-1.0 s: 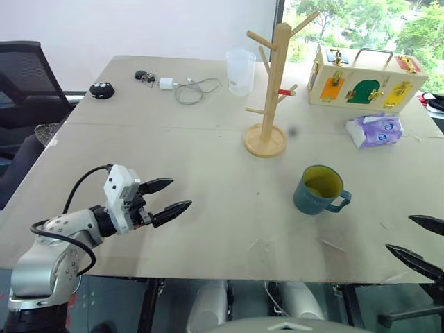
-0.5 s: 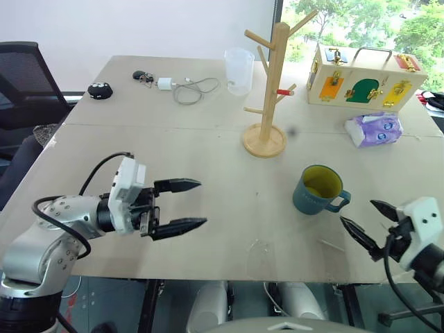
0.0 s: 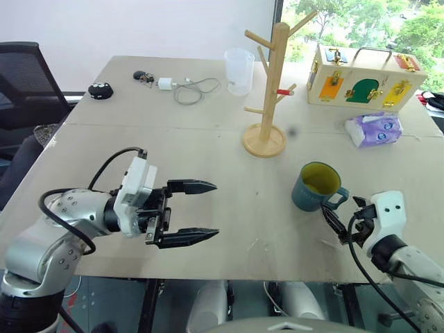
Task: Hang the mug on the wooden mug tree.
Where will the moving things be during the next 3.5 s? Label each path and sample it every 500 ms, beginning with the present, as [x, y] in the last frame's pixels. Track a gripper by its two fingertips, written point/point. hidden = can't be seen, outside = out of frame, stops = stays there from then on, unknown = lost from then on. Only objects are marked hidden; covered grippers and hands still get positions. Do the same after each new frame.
teal mug with yellow interior: [318, 187] [317, 187] [302, 163] [286, 139] [273, 117] [259, 111] [266, 123] [271, 123]
left gripper: [217, 187]/[219, 231] [219, 185]/[223, 229] [209, 180]/[218, 221] [200, 175]/[212, 213] [194, 172]/[210, 207] [191, 169]/[210, 203] [178, 157]/[200, 188] [168, 181]/[191, 205]
right gripper: [321, 204]/[352, 197] [325, 202]/[352, 196] [314, 169]/[332, 160] [303, 137]/[312, 125] [293, 109]/[295, 95] [280, 105]/[282, 92] [285, 123]/[299, 108] [331, 179]/[343, 162]

